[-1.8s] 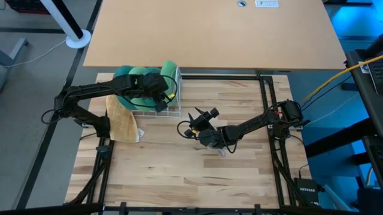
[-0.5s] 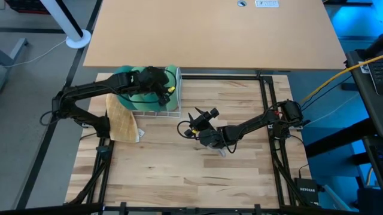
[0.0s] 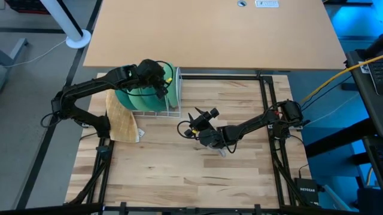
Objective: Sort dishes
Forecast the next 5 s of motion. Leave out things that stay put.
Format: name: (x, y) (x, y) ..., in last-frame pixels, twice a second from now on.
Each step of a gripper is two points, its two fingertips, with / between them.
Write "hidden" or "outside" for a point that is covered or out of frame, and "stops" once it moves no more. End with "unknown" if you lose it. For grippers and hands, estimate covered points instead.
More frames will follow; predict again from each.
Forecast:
light green plate: (170, 85) (169, 84) (170, 85) (171, 85) (170, 85) (168, 86) (165, 87) (161, 88) (159, 88) stops
white wire dish rack: (152, 94) (152, 94) (152, 94) (152, 94) (152, 94) (151, 94) (148, 94) (144, 94) (143, 94) stops
teal plate: (127, 88) (127, 88) (127, 88) (127, 88) (127, 88) (127, 88) (123, 88) (120, 88) (119, 88) stops
light green plate: (141, 89) (141, 89) (141, 89) (141, 89) (141, 89) (140, 89) (137, 89) (133, 89) (132, 89) stops
teal plate: (154, 89) (154, 89) (154, 89) (154, 89) (154, 89) (153, 89) (150, 89) (146, 89) (145, 90) stops
robot's left gripper: (162, 76)/(165, 80) (158, 82)/(160, 86) (163, 82)/(165, 86) (174, 68)/(176, 72) (174, 66)/(176, 70) (165, 69)/(168, 72) (160, 71)/(163, 75) (156, 74)/(158, 77) (155, 75)/(157, 78) (154, 76)/(156, 78) (150, 76)/(150, 77)

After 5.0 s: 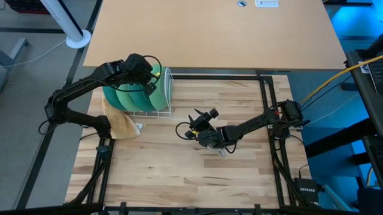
robot's left gripper: (150, 76)/(150, 77) (149, 76)/(150, 77) (148, 75)/(151, 79) (147, 72)/(150, 77) (142, 71)/(146, 76) (152, 66)/(156, 70) (160, 70)/(163, 74) (148, 72)/(152, 76) (146, 74)/(150, 78) (142, 76)/(146, 80) (144, 82)/(148, 86)

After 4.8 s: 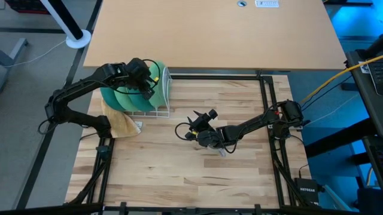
robot's left gripper: (144, 81)/(148, 85) (146, 84)/(150, 88) (145, 89)/(149, 93) (145, 87)/(148, 91) (150, 72)/(154, 76) (163, 70)/(166, 75) (152, 68)/(156, 72) (145, 69)/(149, 73) (144, 70)/(148, 74) (141, 74)/(145, 78) (145, 80)/(149, 84)

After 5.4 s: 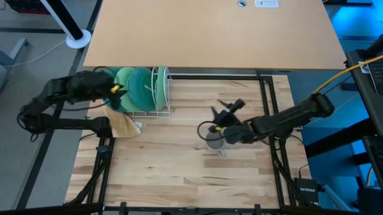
robot's left gripper: (125, 86)/(129, 90) (142, 106)/(142, 110) (152, 116)/(152, 121) (153, 122)/(154, 126) (153, 122)/(154, 125) (152, 124)/(153, 128) stops
robot's right gripper: (210, 106)/(216, 100) (241, 96)/(248, 91) (237, 117)/(242, 111) (230, 147)/(230, 139) (233, 153)/(231, 145) (235, 155)/(232, 148) (240, 148)/(237, 140) (244, 138)/(242, 129) (243, 141)/(241, 133) stops

